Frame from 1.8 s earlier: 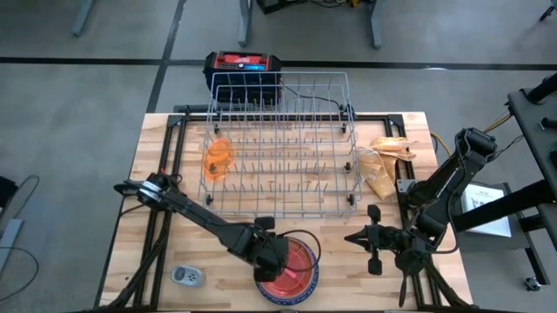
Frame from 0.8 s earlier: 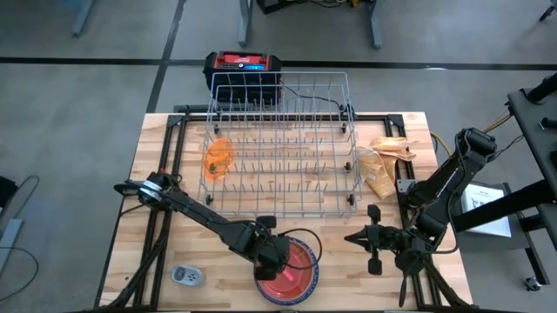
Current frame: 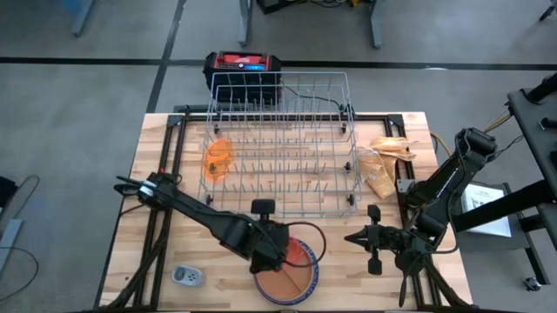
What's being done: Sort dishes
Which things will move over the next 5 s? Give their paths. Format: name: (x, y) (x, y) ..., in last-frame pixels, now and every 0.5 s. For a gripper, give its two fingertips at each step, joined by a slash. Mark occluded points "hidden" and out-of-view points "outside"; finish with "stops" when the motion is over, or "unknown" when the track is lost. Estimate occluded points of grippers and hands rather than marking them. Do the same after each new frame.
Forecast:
pink translucent bowl: (285, 254) (278, 233) hidden hidden hidden hidden (216, 113) (217, 120) (218, 125) stops
robot's left gripper: (276, 228)/(276, 228) (271, 211)/(271, 211) (261, 149)/(261, 149) (242, 91)/(242, 91) (222, 71)/(222, 71) (218, 82)/(218, 82) (214, 93)/(214, 93) (215, 102)/(215, 102) (216, 108)/(216, 108) (216, 114)/(216, 114) (218, 109)/(219, 111)

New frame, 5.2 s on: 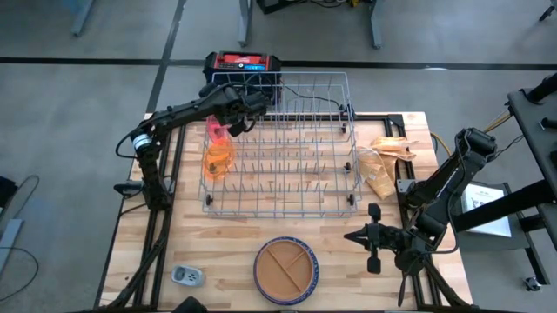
robot's left gripper: (216, 106)/(219, 109) (222, 96)/(225, 101) (228, 88)/(232, 93) (228, 90)/(231, 95) (225, 88)/(228, 93) (255, 120)/(257, 126) (266, 172)/(265, 178) (261, 189)/(259, 194) (252, 227)/(251, 232) (250, 251)/(249, 256) (248, 280)/(247, 286)
robot's right gripper: (344, 237)/(344, 237) (343, 227)/(343, 227) (337, 189)/(337, 189) (354, 163)/(354, 163) (375, 140)/(375, 140) (367, 154)/(367, 154) (347, 183)/(347, 183) (343, 206)/(343, 206) (338, 239)/(338, 239) (335, 250)/(335, 250) (346, 268)/(346, 268)

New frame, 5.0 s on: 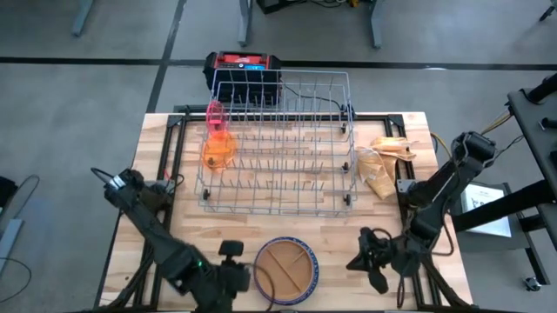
robot's left gripper: (248, 280)/(247, 286) (249, 287)/(248, 292) (253, 281)/(253, 285) (256, 279)/(255, 283) (257, 279)/(257, 283) (258, 278)/(258, 283) stops
robot's right gripper: (346, 268)/(346, 268) (338, 280)/(338, 280) (320, 273)/(321, 271) (310, 266)/(314, 261) (306, 261)/(310, 254) (308, 259)/(311, 253) (307, 257)/(311, 251) (309, 253)/(309, 253) (307, 254)/(308, 253) (304, 259)/(309, 251) (303, 258)/(306, 251)

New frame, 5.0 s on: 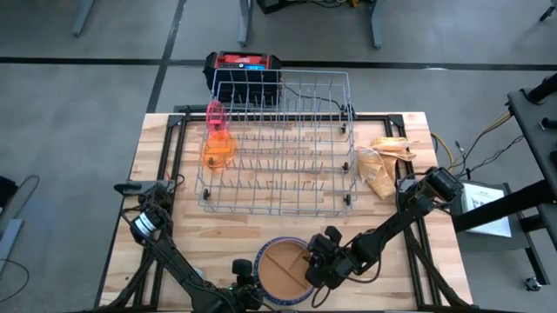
brown divided plate: (286, 270) (287, 273) (287, 274) (288, 272) (289, 268) (288, 264) (299, 256) (312, 248) (311, 232) (304, 211) (300, 202)
robot's left gripper: (262, 279)/(262, 283) (259, 280)/(260, 285) (262, 280)/(262, 285) (264, 279)/(265, 283) (268, 280)/(268, 285) (270, 281)/(271, 286) (268, 284)/(268, 289) (272, 272)/(273, 277) (271, 221)/(275, 233) (270, 207)/(273, 223) (276, 196)/(280, 211)
robot's right gripper: (303, 258)/(306, 251) (305, 258)/(305, 258) (309, 270)/(309, 268) (307, 300)/(305, 286) (302, 301)/(300, 286) (298, 291)/(297, 284) (302, 286)/(302, 285) (319, 267)/(319, 267) (315, 244)/(315, 243) (304, 217)/(304, 217) (300, 210)/(300, 210)

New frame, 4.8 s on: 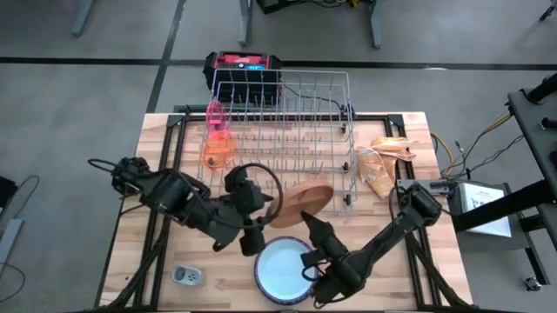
brown divided plate: (299, 204) (302, 199) (303, 193) (303, 180) (301, 172) (293, 175) (290, 181) (301, 193) (305, 195) (302, 182) (297, 154)
robot's left gripper: (274, 200)/(278, 214) (280, 194)/(282, 202) (279, 181)/(280, 184) (280, 172)/(281, 175) (278, 158)/(280, 161) (266, 157)/(267, 160) (270, 169)/(271, 172) (281, 180)/(281, 183) (284, 181)/(285, 185) (282, 172)/(284, 180) (278, 134)/(278, 148)
robot's right gripper: (302, 212)/(302, 212) (299, 205)/(299, 205) (299, 207)/(300, 204) (299, 211)/(303, 202) (299, 211)/(302, 203) (314, 221)/(323, 207) (339, 200)/(352, 176) (327, 209)/(335, 183) (311, 202)/(314, 187) (310, 180)/(310, 178) (307, 148)/(307, 146)

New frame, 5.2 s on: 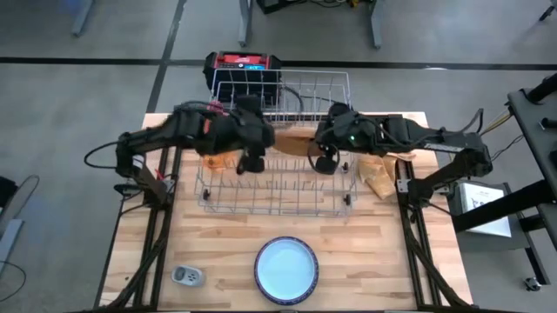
brown divided plate: (295, 141) (290, 129) (286, 117) (282, 111) (281, 114) (279, 117) (278, 119) (275, 119) (277, 118) stops
robot's left gripper: (271, 120)/(272, 135) (254, 96)/(256, 111) (246, 52)/(252, 68) (246, 49)/(250, 65) (250, 61)/(251, 77) (253, 72)/(253, 86) (253, 72)/(253, 86) (253, 73)/(254, 87) (253, 74)/(253, 88) (257, 102)/(253, 115) (264, 135)/(259, 146)
robot's right gripper: (309, 138)/(309, 136) (302, 131)/(302, 129) (298, 108)/(299, 107) (289, 110)/(290, 109) (288, 112)/(289, 110) (289, 113)/(289, 111) (287, 118)/(288, 116) (286, 121)/(289, 115) (292, 125)/(296, 118) (318, 124)/(324, 116) (328, 159)/(332, 151)

